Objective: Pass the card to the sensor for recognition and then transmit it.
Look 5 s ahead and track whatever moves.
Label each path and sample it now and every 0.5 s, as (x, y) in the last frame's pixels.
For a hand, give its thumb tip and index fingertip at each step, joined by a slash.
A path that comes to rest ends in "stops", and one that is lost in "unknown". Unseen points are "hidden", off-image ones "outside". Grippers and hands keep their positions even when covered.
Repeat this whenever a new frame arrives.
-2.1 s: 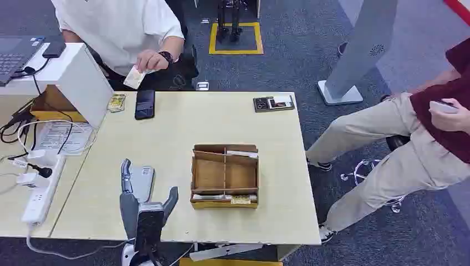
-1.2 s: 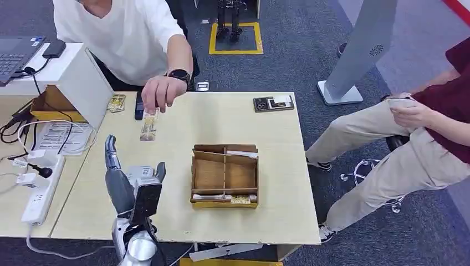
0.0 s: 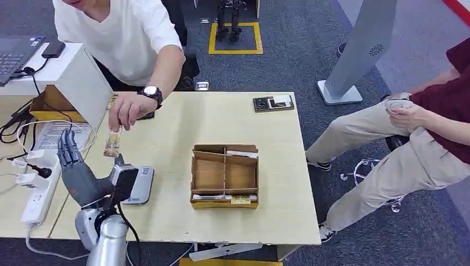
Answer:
yellow printed card: (113, 142) (101, 143) (98, 143) (98, 144) (96, 149) (90, 155) (97, 162) (112, 170) (129, 175) (143, 178) (148, 177)
white handheld controller: (399, 106) (400, 106) (401, 112) (397, 129) (391, 137) (383, 140) (380, 141) stops
robot hand: (119, 154)/(71, 131) (93, 151)/(82, 145) (87, 151)/(84, 148) (87, 151)/(84, 148) (87, 154)/(84, 151) (82, 160)/(79, 156) (90, 165)/(86, 161) (109, 171)/(104, 167) (126, 177)/(123, 172) (142, 182)/(139, 176) (148, 183)/(145, 178)
human hand on the left: (114, 124)/(115, 132) (110, 130)/(105, 135) (150, 115)/(147, 121) (167, 109)/(165, 116) (166, 112)/(164, 119) (164, 117)/(163, 125) stops
human hand on the right: (401, 101)/(390, 109) (401, 101)/(390, 109) (402, 107)/(390, 115) (400, 124)/(389, 133) (395, 132)/(384, 142) (387, 134)/(376, 146) (384, 135)/(373, 146) (383, 134)/(372, 145) stops

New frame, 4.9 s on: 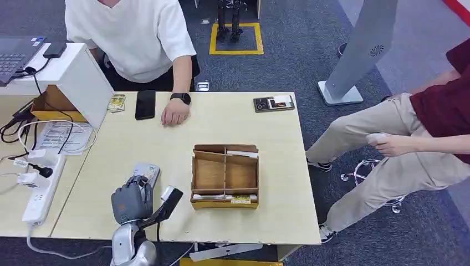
yellow printed card: (148, 177) (150, 176) (152, 176) (151, 169) (139, 147) (136, 142) (133, 137) (130, 134) (130, 128) (126, 112) (116, 120)
white handheld controller: (379, 140) (384, 128) (391, 112) (393, 98) (393, 94) (393, 95) (393, 95) (394, 96) (400, 96) (404, 96) (426, 97)
robot hand: (147, 183)/(145, 178) (151, 184)/(149, 178) (155, 185)/(152, 179) (150, 178)/(148, 172) (129, 151)/(125, 147) (126, 147)/(122, 143) (123, 143)/(119, 139) (121, 140)/(117, 135) (126, 137)/(112, 131) (141, 136)/(95, 120) (133, 135)/(94, 120)
human hand on the left: (164, 117)/(163, 125) (163, 116)/(165, 122) (160, 113)/(162, 120) (151, 100)/(153, 112) (139, 100)/(143, 112) (139, 108)/(142, 119) (139, 117)/(141, 126) (139, 123)/(140, 131) (139, 119)/(140, 126) (134, 101)/(134, 108) (119, 98)/(124, 104)
human hand on the right: (383, 134)/(372, 144) (386, 123)/(375, 132) (392, 107)/(380, 115) (396, 91)/(383, 102) (396, 87)/(382, 97) (395, 87)/(381, 98) (394, 87)/(381, 99) (395, 87)/(382, 99) (400, 86)/(387, 99) (406, 86)/(392, 99) (429, 87)/(413, 96)

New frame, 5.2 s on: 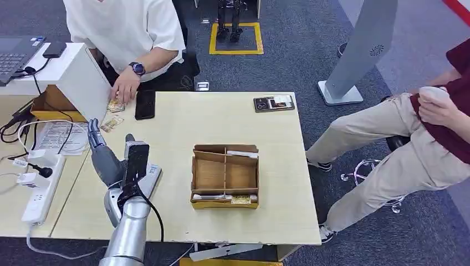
white handheld controller: (434, 98) (446, 100) (453, 103) (453, 105) (449, 105) (445, 100) (440, 93) (430, 88) (418, 89) (415, 93) (416, 93)
robot hand: (129, 134)/(94, 120) (137, 146)/(89, 123) (153, 160)/(101, 130) (158, 171)/(118, 139) (163, 185)/(133, 152) (170, 189)/(145, 156) (181, 196)/(163, 160) (197, 198)/(185, 162) (207, 194)/(198, 156) (213, 189)/(208, 151) (214, 188)/(213, 151)
human hand on the left: (113, 96)/(120, 103) (109, 101)/(117, 109) (107, 95)/(111, 104) (131, 96)/(134, 103) (169, 111)/(172, 115) (169, 110)/(171, 115) (167, 109)/(169, 115) (166, 108)/(167, 113) stops
human hand on the right: (438, 87)/(421, 95) (449, 93)/(434, 98) (460, 95)/(445, 98) (460, 97)/(444, 101) (456, 96)/(441, 100) (451, 91)/(436, 95) (443, 82)/(429, 86) (434, 78)/(419, 81) (422, 80)/(407, 83) (419, 83)/(405, 86) (420, 83)/(405, 86)

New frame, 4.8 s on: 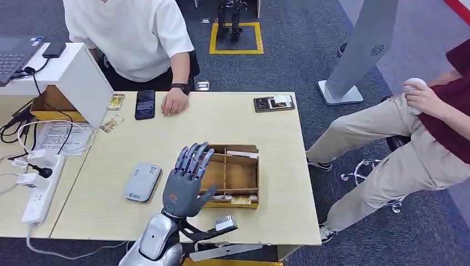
white handheld controller: (416, 93) (416, 93) (422, 86) (429, 83) (432, 82) (434, 84) (433, 90) (433, 93) (435, 94) (438, 97) (433, 100)
robot hand: (214, 187)/(212, 150) (214, 190)/(214, 152) (216, 191)/(215, 154) (216, 191)/(215, 154) (207, 181)/(192, 144) (198, 172)/(168, 135) (196, 172)/(167, 136) (195, 174)/(166, 138) (198, 180)/(169, 142) (208, 188)/(178, 148) (211, 200)/(188, 156)
human hand on the right: (420, 83)/(405, 86) (420, 84)/(405, 87) (427, 79)/(411, 84) (435, 78)/(419, 80) (439, 78)/(422, 80) (441, 79)/(423, 82) (440, 85)/(422, 87) (440, 88)/(422, 90) (442, 89)/(425, 90) (444, 91)/(429, 91) (439, 94)/(422, 95)

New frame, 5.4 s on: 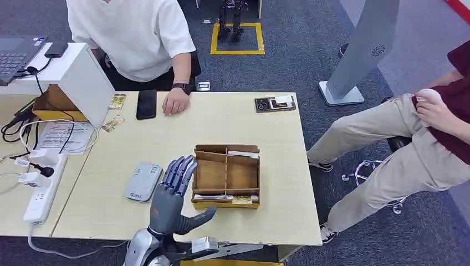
white handheld controller: (428, 102) (424, 105) (417, 107) (416, 107) (415, 107) (415, 108) (416, 109) (419, 107) (423, 104) stops
robot hand: (214, 209)/(196, 162) (209, 206)/(200, 167) (214, 208)/(214, 172) (211, 206)/(210, 170) (207, 205)/(207, 169) (206, 203)/(206, 177) (206, 201)/(206, 189) (211, 204)/(213, 191) (219, 210)/(225, 187) (207, 201)/(203, 171) (194, 191)/(182, 159)
human hand on the right: (434, 96)/(417, 98) (430, 100)/(413, 103) (424, 100)/(408, 102) (422, 101)/(407, 103) (421, 101)/(406, 104) (421, 102)/(406, 105) (421, 103)/(406, 105) (425, 102)/(409, 104) (430, 99)/(413, 103) stops

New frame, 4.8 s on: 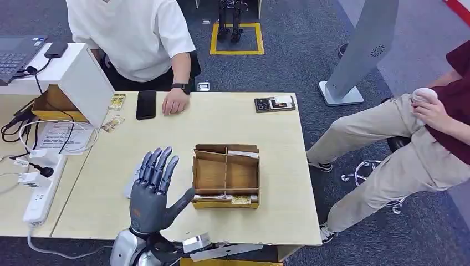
yellow printed card: (209, 198) (209, 198) (209, 198) (209, 198) (209, 198) (209, 198) (207, 201) (209, 204) (209, 202) (199, 183) (189, 163)
white handheld controller: (424, 102) (421, 105) (414, 107) (414, 107) (412, 107) (411, 108) (412, 108) (413, 107) (412, 104) (406, 87) (399, 71)
robot hand: (193, 190)/(177, 157) (196, 193)/(189, 162) (201, 198)/(196, 164) (205, 205)/(205, 170) (208, 209)/(213, 175) (210, 213)/(216, 178) (209, 206)/(214, 193) (211, 207)/(215, 200) (211, 206)/(214, 200) (198, 186)/(199, 180) (185, 166)/(183, 160)
human hand on the left: (164, 108)/(165, 114) (164, 108)/(165, 114) (164, 108)/(165, 114) (164, 108)/(165, 114) (164, 108)/(165, 114) (164, 108)/(165, 114) (164, 108)/(165, 114) (164, 108)/(165, 114) (165, 108)/(166, 113) (169, 106)/(170, 111) (174, 104)/(175, 108)
human hand on the right: (430, 98)/(413, 101) (427, 99)/(411, 102) (421, 101)/(406, 104) (420, 101)/(405, 104) (418, 101)/(403, 104) (416, 103)/(401, 105) (417, 101)/(402, 104) (419, 101)/(404, 104) (418, 97)/(403, 101) (413, 80)/(395, 86) (409, 64)/(388, 71)

